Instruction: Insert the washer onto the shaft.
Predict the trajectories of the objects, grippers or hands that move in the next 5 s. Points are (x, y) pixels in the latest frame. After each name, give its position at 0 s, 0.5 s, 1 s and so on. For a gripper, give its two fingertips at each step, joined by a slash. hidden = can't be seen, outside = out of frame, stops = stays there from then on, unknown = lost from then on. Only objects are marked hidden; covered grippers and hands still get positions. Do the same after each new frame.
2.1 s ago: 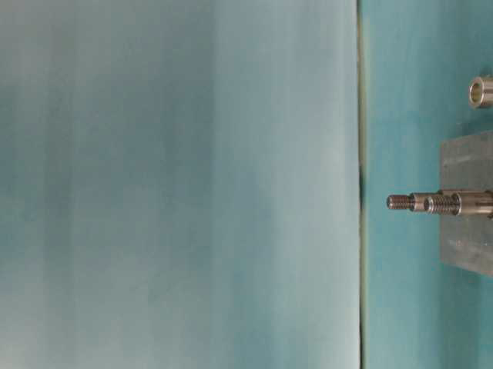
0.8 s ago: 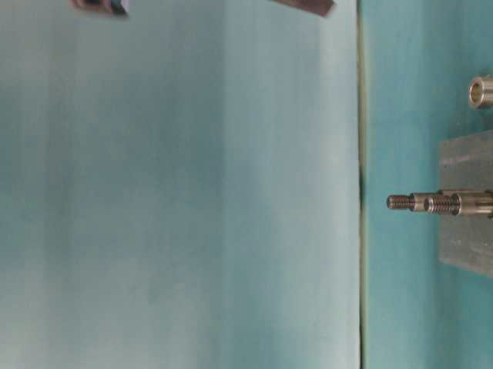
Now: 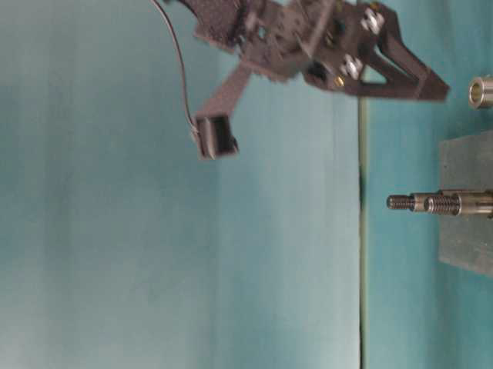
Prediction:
silver metal ring washer: (482, 92) (482, 92) hidden (482, 89) (428, 111) (387, 145) (383, 175) (382, 198) (389, 203) (409, 200) (434, 202)
robot's right gripper: (440, 95)/(407, 92) (490, 100)/(447, 99) outside/(463, 98) (491, 103)/(475, 102) (434, 115)/(420, 114) (360, 176)/(351, 174) (370, 204)/(359, 202) (388, 211)/(376, 209) (401, 213)/(388, 211) (410, 219)/(378, 209) (373, 191)/(343, 183)

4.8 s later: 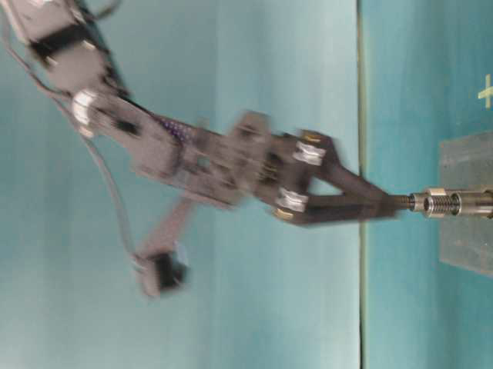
silver metal ring washer: hidden hidden hidden hidden hidden hidden hidden (397, 169) (407, 203) (430, 206) (445, 206)
robot's right gripper: (401, 218)/(367, 206) (384, 106)/(351, 117) (487, 53)/(433, 82) outside outside outside (477, 75)/(456, 82) (389, 175)/(375, 176) (419, 206)/(402, 206) (436, 205)/(418, 205) (457, 201)/(437, 202)

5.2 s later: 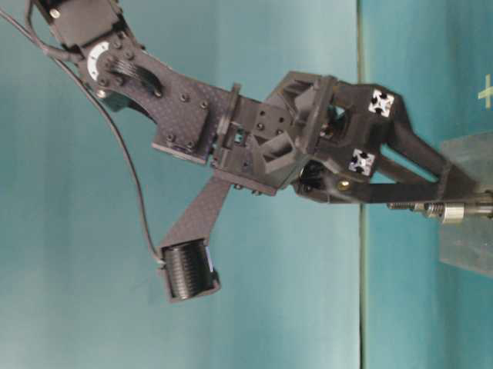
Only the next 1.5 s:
silver metal ring washer: (450, 206) (461, 205) (471, 205) (480, 204)
robot's right gripper: (472, 195)/(431, 197) (491, 201)/(440, 200) outside/(457, 194) (465, 226)/(429, 217)

